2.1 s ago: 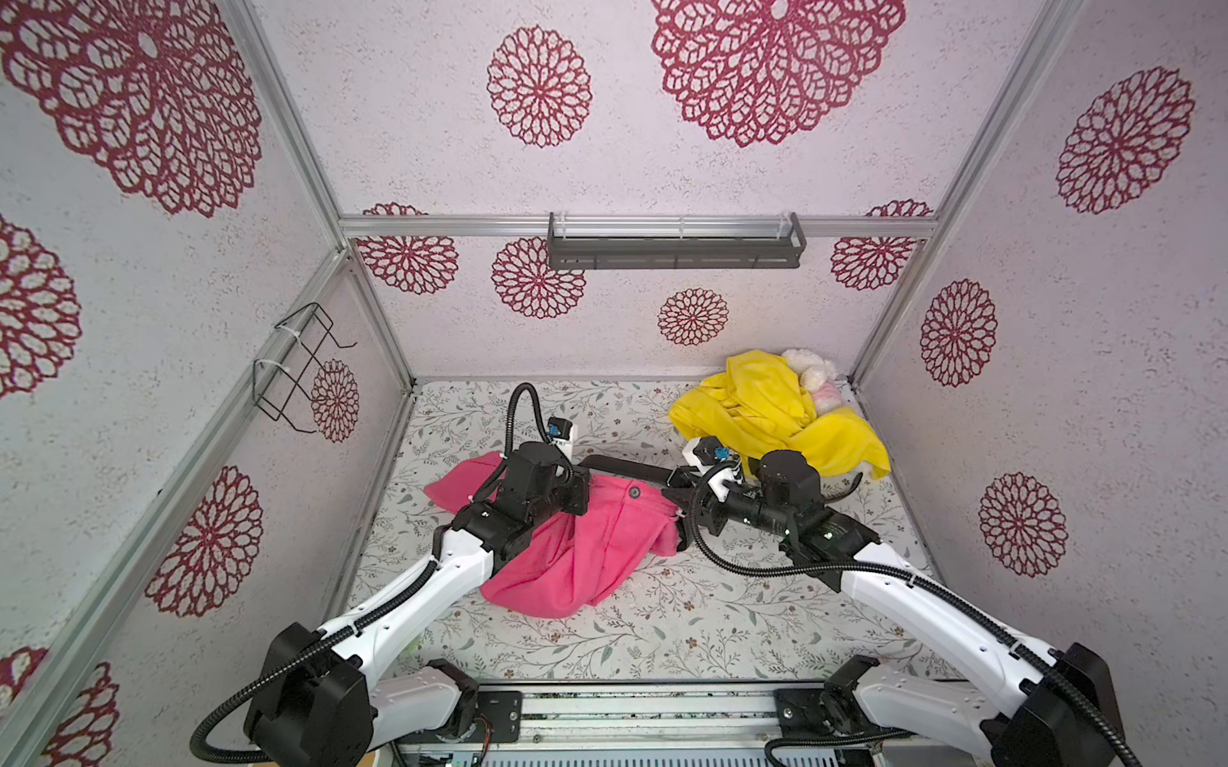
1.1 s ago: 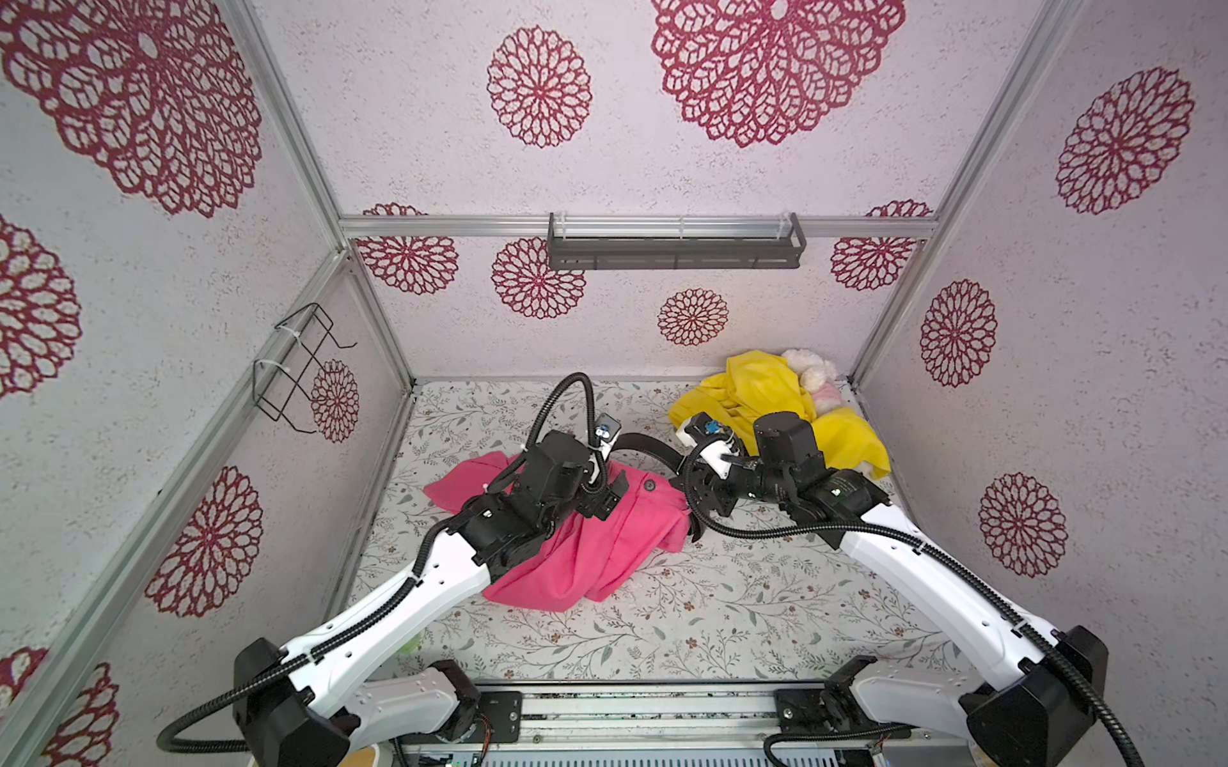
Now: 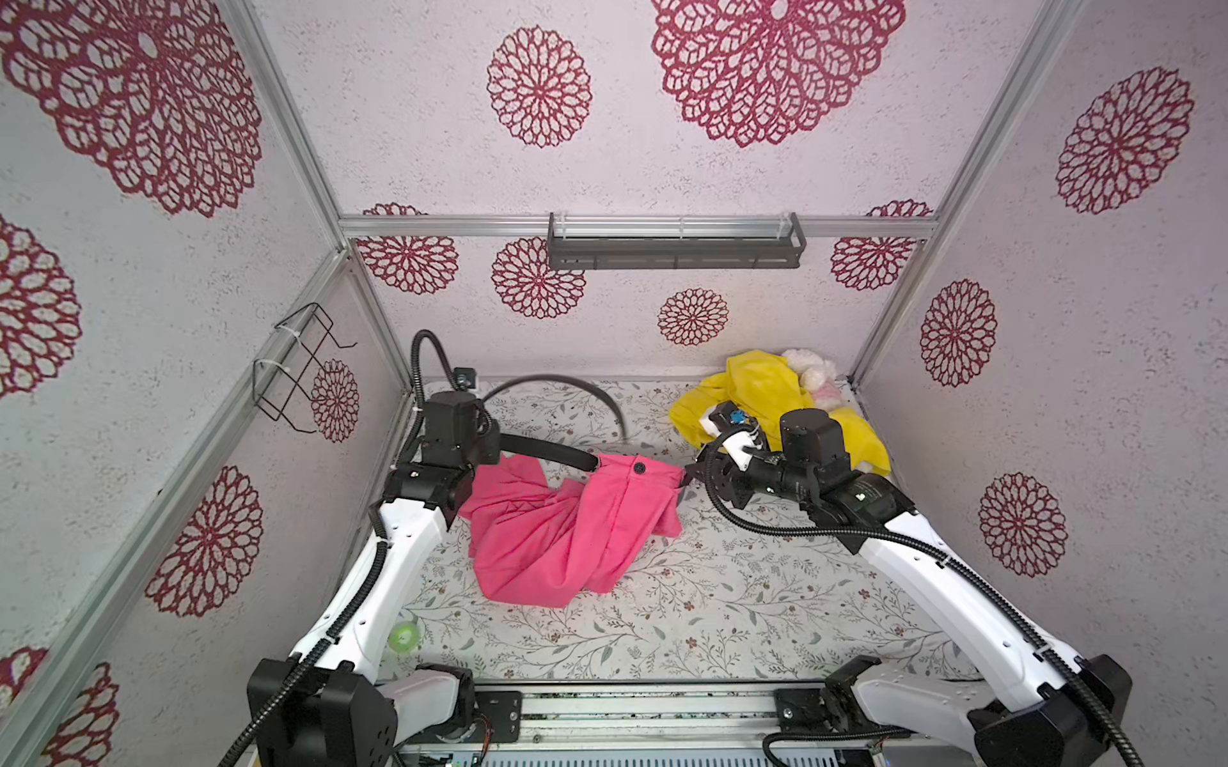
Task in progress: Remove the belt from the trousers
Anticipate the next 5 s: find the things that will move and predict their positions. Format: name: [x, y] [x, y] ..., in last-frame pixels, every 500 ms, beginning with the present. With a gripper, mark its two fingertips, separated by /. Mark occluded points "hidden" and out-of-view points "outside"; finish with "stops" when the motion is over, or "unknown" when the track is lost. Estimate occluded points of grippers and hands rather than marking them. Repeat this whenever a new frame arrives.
pink trousers: [566, 525] [574, 529] [574, 528] [574, 526] [574, 525] [569, 528] [551, 537] [541, 542] [574, 520] [619, 501] [628, 497]
black belt with silver buckle: [566, 445] [595, 464] [596, 463] [596, 461] [597, 460] [592, 469] [586, 486] [582, 498] [608, 488] [642, 493] [649, 498]
robot's left gripper: [475, 424]/[478, 424] [493, 445]/[544, 446] [621, 463]/[666, 479] [652, 495]/[691, 510] [674, 441]/[719, 463] [686, 472]/[688, 473] [645, 546]/[647, 548] [610, 554]/[612, 555] [573, 547]/[575, 548] [563, 500]/[565, 501] [567, 512]/[569, 513]
robot's right gripper: [689, 467]/[702, 450] [694, 460]/[709, 445] [691, 425]/[707, 413] [695, 394]/[713, 383] [679, 400]/[697, 388] [676, 429]/[698, 414] [676, 450]/[717, 431] [600, 534]/[631, 521] [612, 518]/[613, 518] [694, 474]/[725, 474] [680, 543]/[715, 537]

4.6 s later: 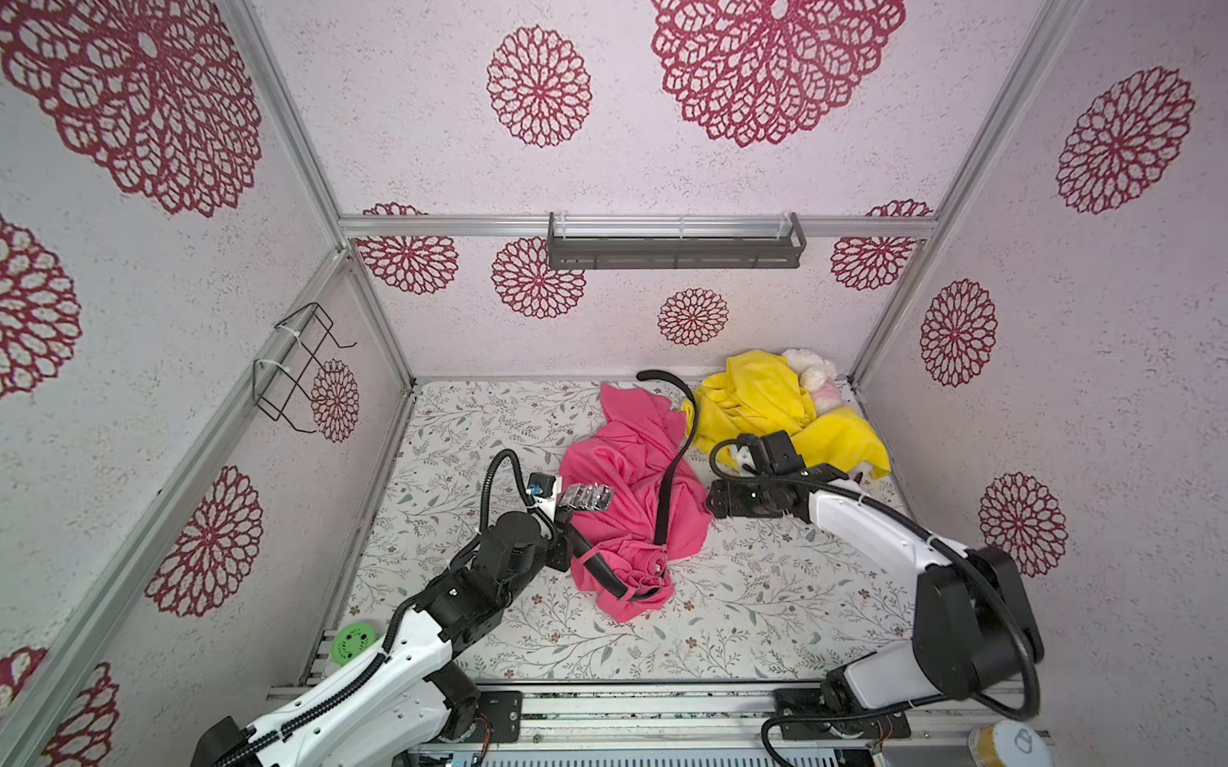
pink trousers: [631, 497] [627, 497] [637, 489] [655, 478] [670, 471] stops
robot's left gripper: [568, 512]/[571, 513] [566, 514]/[568, 515] [564, 516]/[567, 517] [524, 489]/[527, 490] [496, 478]/[499, 478] [515, 520]/[539, 520] [621, 468]/[667, 490] [678, 510]/[706, 542] [686, 529]/[710, 560] [683, 549]/[692, 561] [642, 534]/[644, 536]
robot's right gripper: [706, 503]/[744, 503] [666, 559]/[700, 551] [632, 549]/[665, 540] [722, 499]/[755, 502] [757, 517]/[782, 522] [752, 522]/[769, 524] [748, 525]/[765, 527] [746, 525]/[765, 527] [744, 526]/[764, 528] [744, 526]/[764, 528] [736, 514]/[760, 515]

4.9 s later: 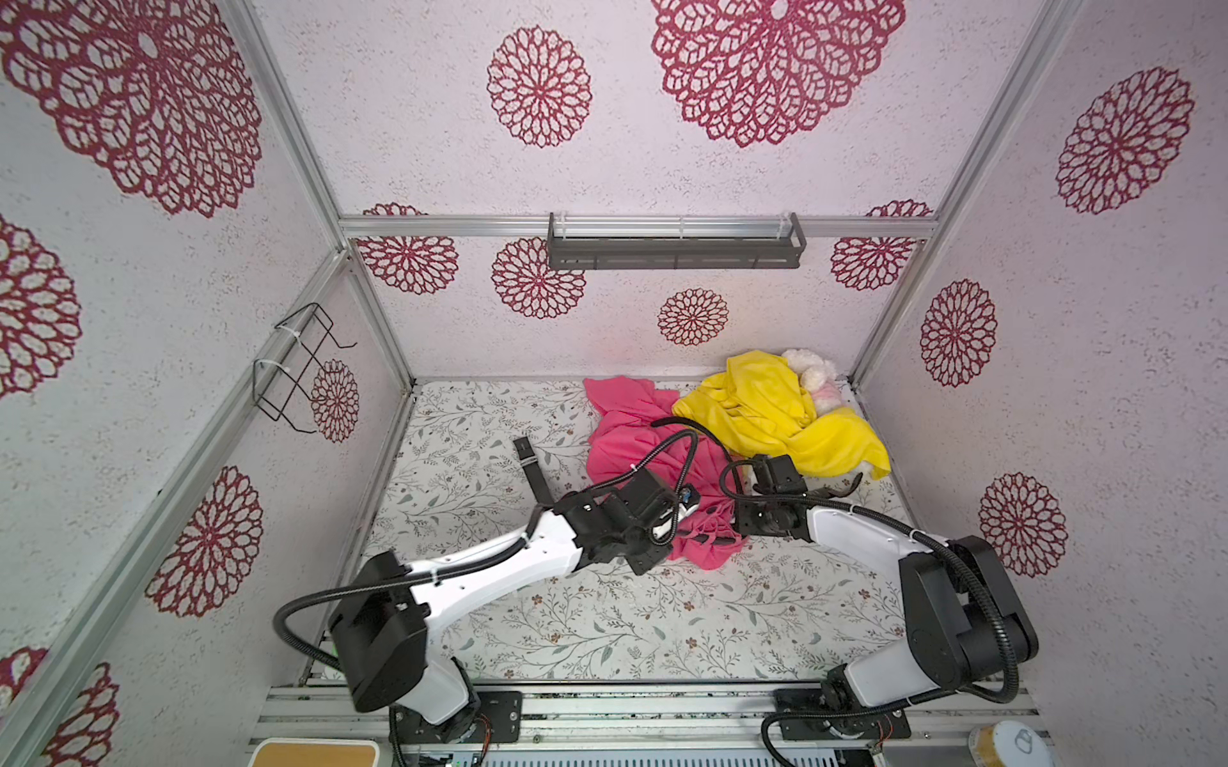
pink trousers: [662, 470] [670, 471] [676, 471] [685, 476] [704, 496] [661, 497] [601, 481] [601, 481] [603, 486] [576, 487] [543, 479]
black belt with silver buckle: [633, 502] [606, 497] [549, 473] [483, 433] [429, 392] [504, 380] [542, 402] [534, 430] [520, 434] [501, 428] [478, 424]
robot's left gripper: [655, 538]/[656, 540] [528, 480]/[530, 482] [412, 438]/[415, 438] [370, 405]/[373, 404] [362, 356]/[366, 355] [449, 313]/[452, 313] [459, 350]/[461, 350] [502, 388]/[524, 392] [592, 399]/[638, 412] [582, 467]/[615, 474] [524, 452]/[558, 456]
robot's right gripper: [736, 520]/[760, 521] [759, 511]/[783, 514] [778, 528]/[803, 533] [810, 528]/[835, 537] [822, 527]/[844, 537] [704, 524]/[725, 527] [632, 514]/[663, 512] [660, 530]/[698, 525] [712, 509]/[753, 512] [732, 514]/[777, 520] [766, 480]/[811, 492]

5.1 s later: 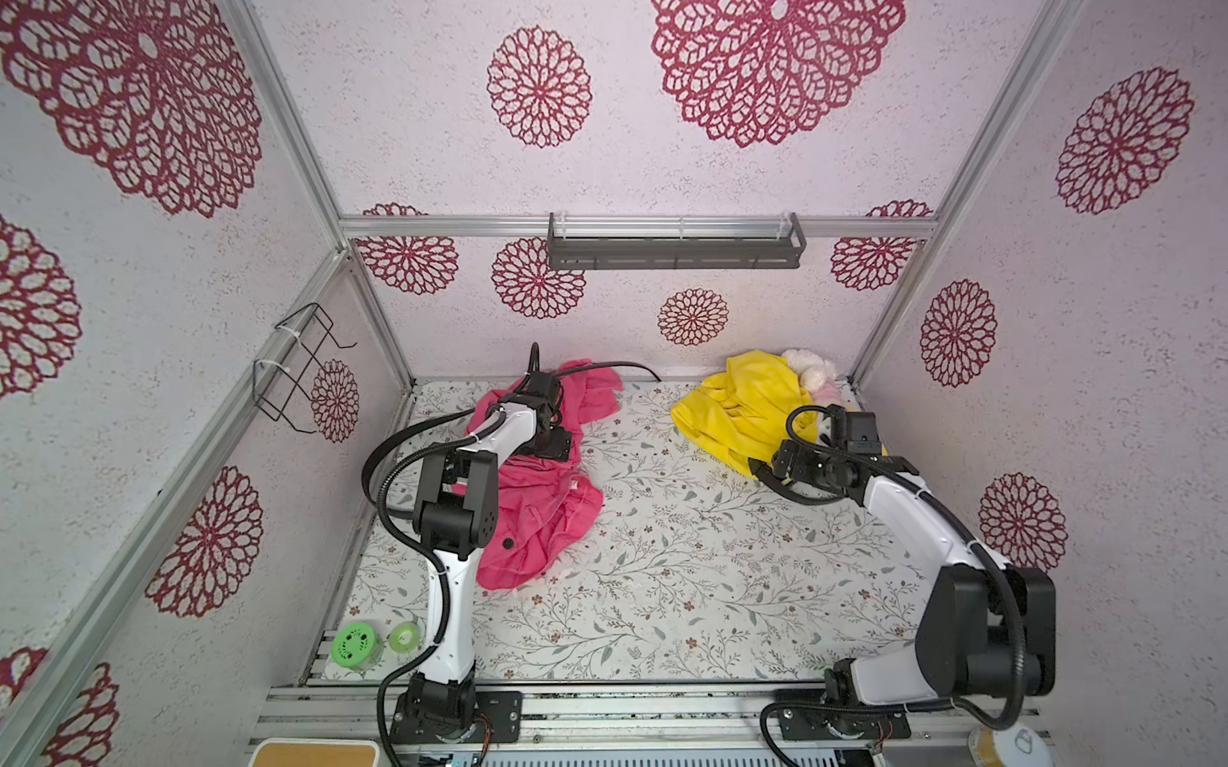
yellow trousers: [773, 420] [764, 420] [742, 460] [723, 473] [721, 481] [725, 480] [704, 486] [680, 491] [676, 481] stops
black belt: [804, 483] [804, 483] [787, 523] [778, 538] [767, 554] [767, 553] [766, 550] [764, 548] [764, 548] [764, 548] [760, 532]
robot's left gripper: [525, 450]/[562, 454] [565, 422]/[610, 427] [563, 447]/[608, 450] [594, 456]/[641, 465] [653, 513]/[696, 536] [642, 507]/[686, 529] [619, 503]/[666, 523] [636, 511]/[682, 534] [597, 497]/[633, 501] [595, 500]/[631, 502] [584, 498]/[626, 501]
robot's right gripper: [773, 460]/[817, 474] [750, 449]/[776, 457] [735, 492]/[741, 494] [721, 480]/[748, 484] [756, 496]/[802, 505] [762, 485]/[767, 486] [657, 419]/[658, 419] [656, 440]/[695, 430] [712, 550]/[748, 547] [702, 542]/[728, 539] [708, 533]/[715, 531]

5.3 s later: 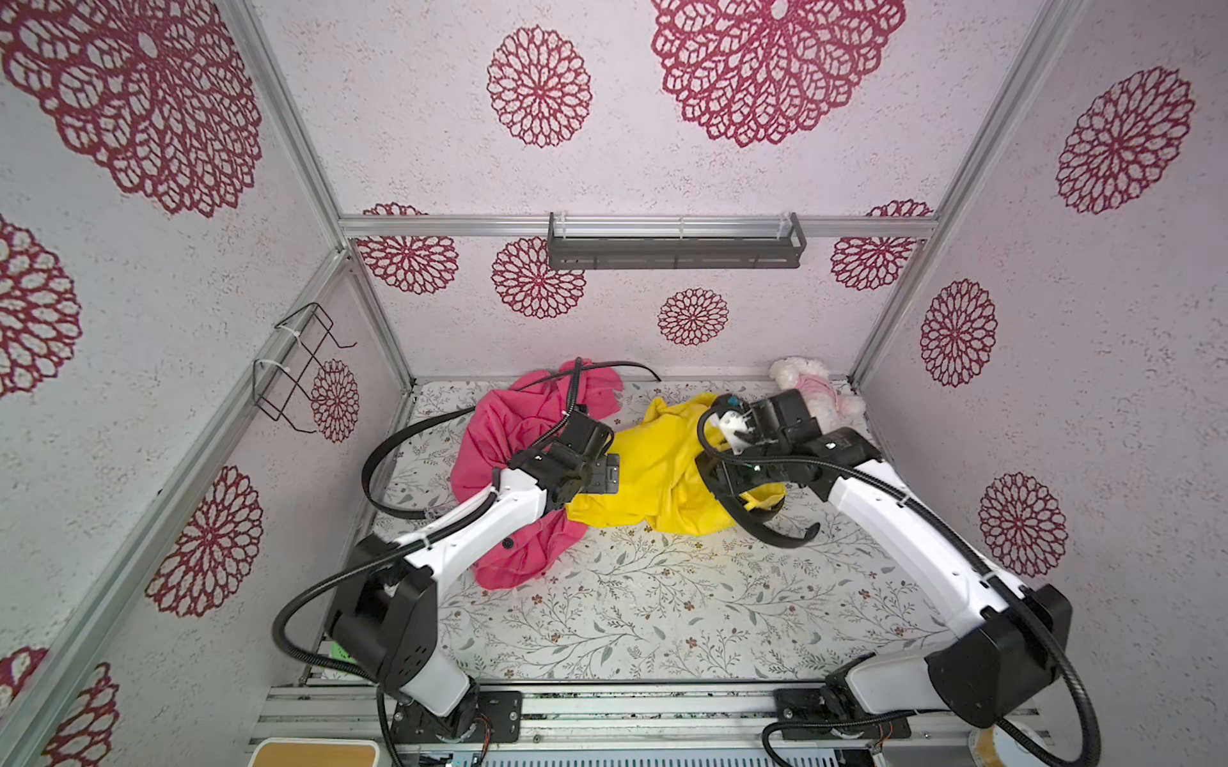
yellow trousers: [672, 472] [676, 486] [681, 499] [691, 506] [691, 505] [690, 503] [683, 474] [657, 479] [643, 494] [646, 489] [651, 483]
black belt: [754, 508] [746, 527] [744, 554] [746, 573] [746, 573] [744, 571] [711, 492] [679, 487] [675, 522] stops
robot's left gripper: [561, 469]/[609, 470] [580, 444]/[633, 448] [576, 474]/[627, 478] [630, 492]/[678, 502] [719, 487]/[756, 513] [719, 516]/[727, 522] [674, 468]/[678, 469] [611, 514]/[615, 513] stops
robot's right gripper: [706, 475]/[712, 472] [714, 394]/[720, 391] [701, 544]/[711, 546] [724, 512]/[760, 520] [775, 556]/[817, 579] [761, 574]/[798, 599] [763, 510]/[766, 511] [710, 466]/[712, 466] [704, 508]/[746, 497] [657, 582]/[687, 541] [631, 563]/[643, 541]

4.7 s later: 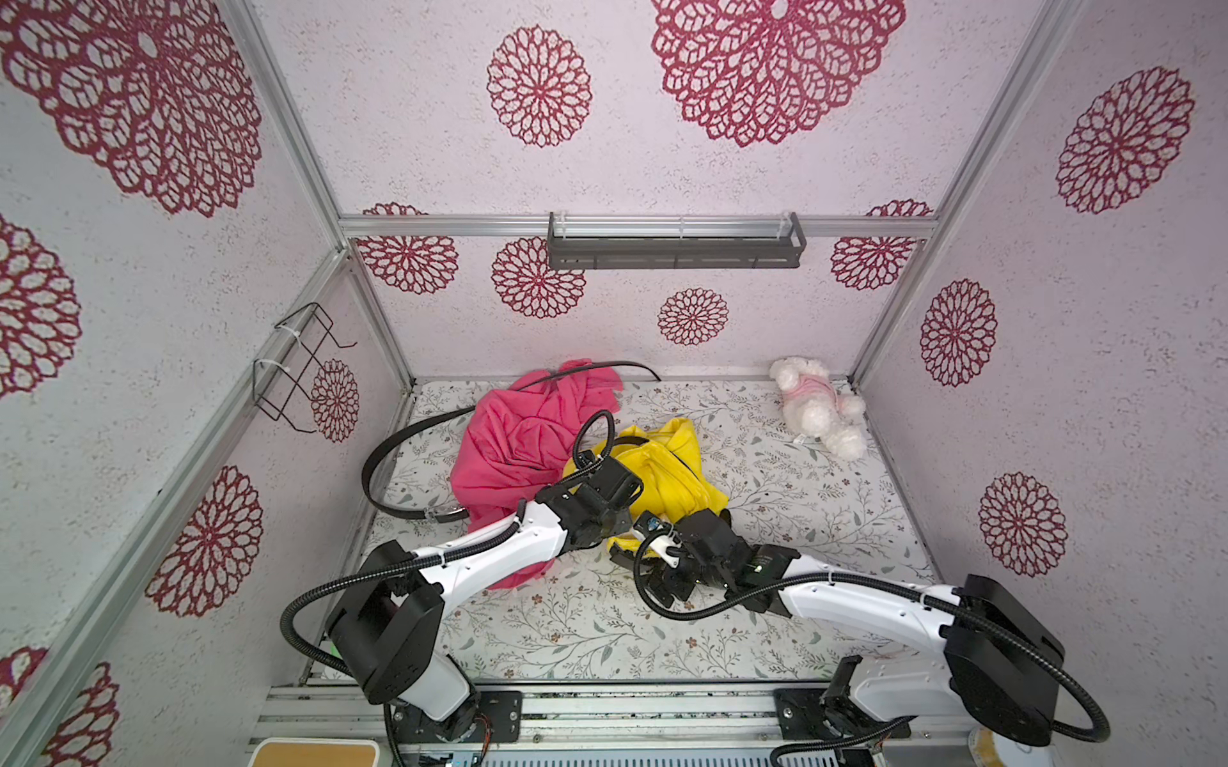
yellow trousers: [647, 487] [652, 481] [646, 491] [633, 541] [635, 569] [643, 573] stops
black belt: [672, 527] [673, 523] [680, 510] [673, 530] [682, 551] [700, 557] [704, 555] [707, 552] [710, 548] [707, 542] [704, 535]
robot's left gripper: [608, 517]/[612, 516] [604, 504]/[612, 501] [514, 475]/[567, 454] [454, 497]/[510, 473] [510, 497]/[562, 484] [599, 517]/[646, 522] [613, 545]/[651, 552] [637, 539]/[638, 539] [640, 528]/[642, 529] [618, 533]/[624, 534] [608, 511]/[658, 521]
robot's right gripper: [637, 580]/[662, 539] [635, 561]/[638, 554] [653, 522]/[657, 514] [623, 542]/[624, 532] [666, 546]/[673, 541] [676, 520]/[711, 503] [673, 567]/[710, 546] [680, 543]/[717, 522] [673, 533]/[702, 509] [668, 533]/[680, 519] [681, 524]/[694, 509]

